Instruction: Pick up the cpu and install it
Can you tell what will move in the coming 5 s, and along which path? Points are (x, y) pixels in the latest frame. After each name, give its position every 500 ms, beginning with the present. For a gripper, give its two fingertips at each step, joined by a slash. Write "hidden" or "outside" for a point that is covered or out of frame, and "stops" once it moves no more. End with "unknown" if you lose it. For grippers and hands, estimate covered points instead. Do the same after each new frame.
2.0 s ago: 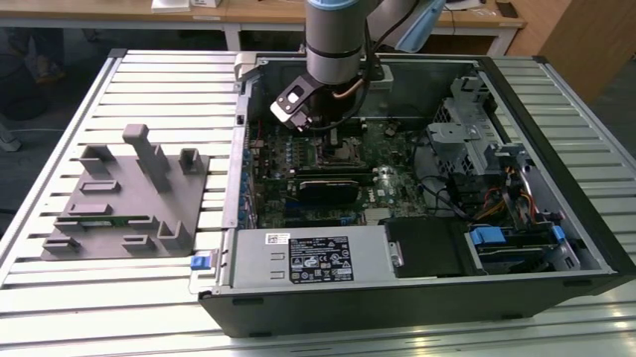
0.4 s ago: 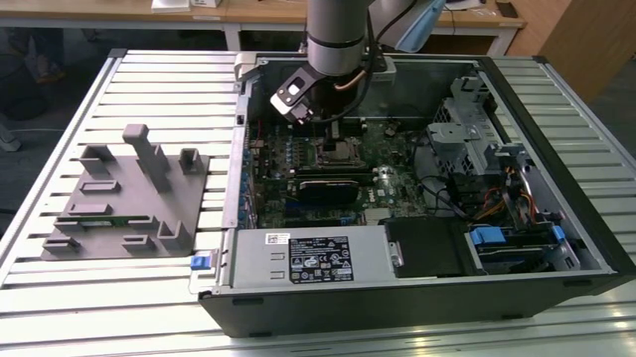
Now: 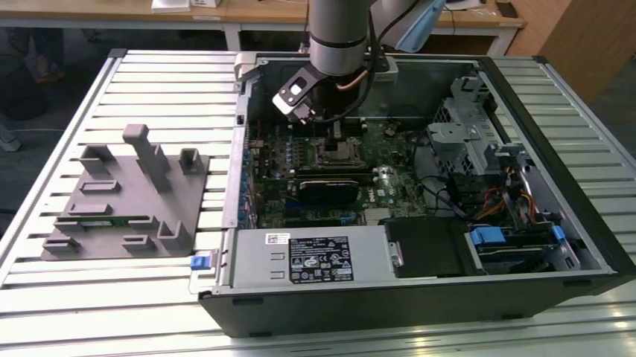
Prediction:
gripper: (331, 154)/(331, 154) (335, 154)/(335, 154) (337, 154)/(337, 154) (340, 154)/(340, 154) (340, 154)/(340, 154) (340, 153)/(340, 153) (341, 152)/(341, 152) (341, 151)/(341, 151) (341, 150)/(341, 149) (342, 146)/(342, 146) (342, 141)/(342, 141)

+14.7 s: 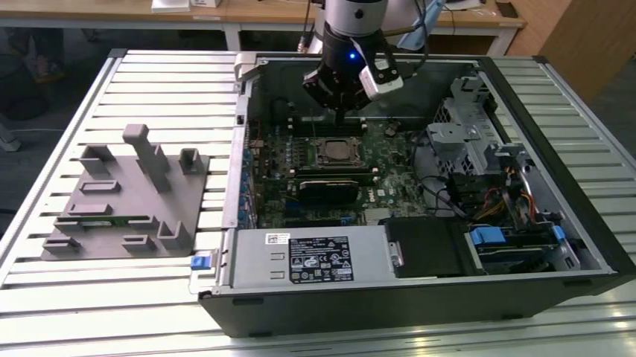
gripper: (338, 130)/(338, 130) (338, 130)/(337, 130) (337, 130)/(337, 130) (335, 131)/(335, 131) (335, 131)/(335, 131) (335, 131)/(335, 131) (333, 131)/(332, 131) (326, 132)/(326, 132) (320, 132)/(319, 132) (316, 131)/(315, 131) (314, 132)/(314, 132)

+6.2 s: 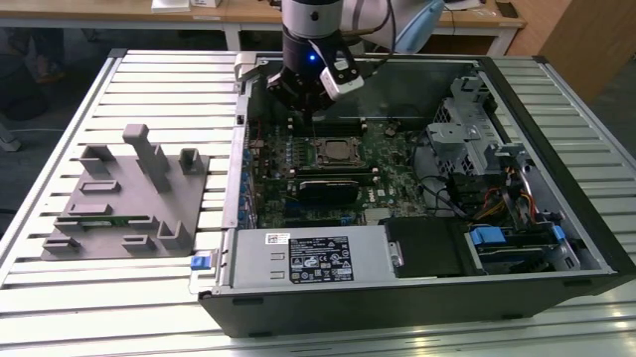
thin metal CPU socket lever: (314, 128) (314, 128) (314, 128) (314, 128) (315, 128) (321, 129) (326, 129) (332, 130) stops
gripper: (307, 131)/(307, 131) (305, 128)/(305, 128) (305, 125)/(304, 125) (304, 123)/(304, 123) (306, 121)/(306, 121) (309, 121)/(309, 121) (315, 121)/(315, 121) stops

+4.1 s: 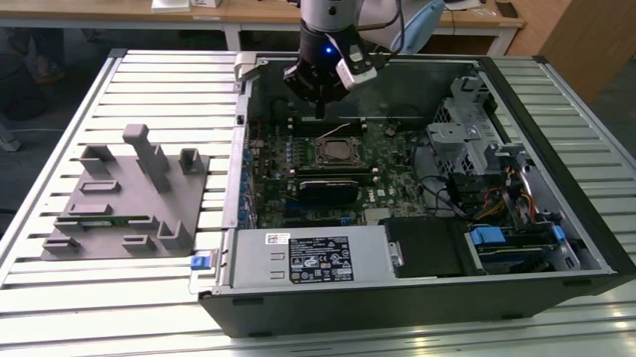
gripper: (319, 121)/(319, 121) (319, 121)/(319, 121) (319, 120)/(319, 120) (319, 121)/(319, 121) (320, 122)/(319, 122) (321, 123)/(321, 123) (322, 123)/(322, 123) (324, 124)/(323, 124) (326, 126)/(326, 126) (329, 127)/(329, 127) (331, 127)/(331, 127)

